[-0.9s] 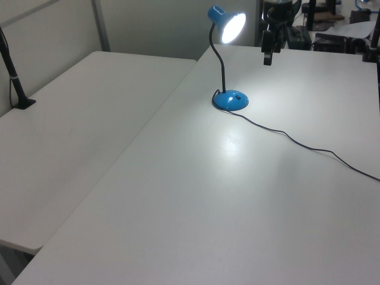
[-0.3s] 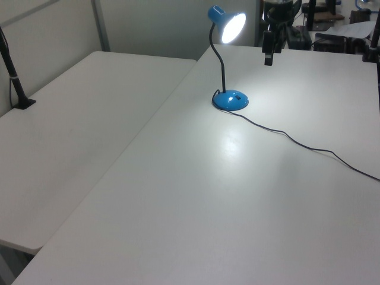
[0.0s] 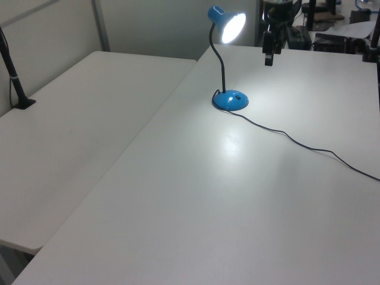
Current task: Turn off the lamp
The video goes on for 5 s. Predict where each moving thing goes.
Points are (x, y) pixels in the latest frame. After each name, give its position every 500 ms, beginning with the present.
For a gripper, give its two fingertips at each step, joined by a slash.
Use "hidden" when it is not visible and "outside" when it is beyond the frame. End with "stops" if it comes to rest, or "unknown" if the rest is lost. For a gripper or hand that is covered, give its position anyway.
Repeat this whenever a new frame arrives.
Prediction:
gripper: (277, 54)/(269, 65) (273, 62)/(273, 63) (273, 64)/(273, 64) (263, 72)/(263, 72) (252, 86)/(252, 86) (246, 95)/(246, 96) (242, 98)/(242, 98) stops

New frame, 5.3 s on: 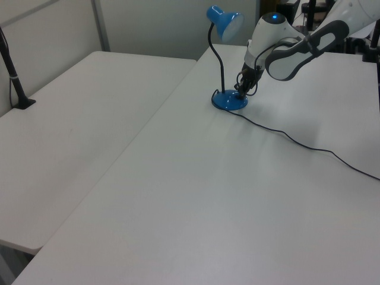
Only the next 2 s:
gripper: (242, 98)/(241, 98) (250, 91)/(250, 91) (256, 93)/(256, 93) (272, 70)/(270, 73) (282, 55)/(274, 69)

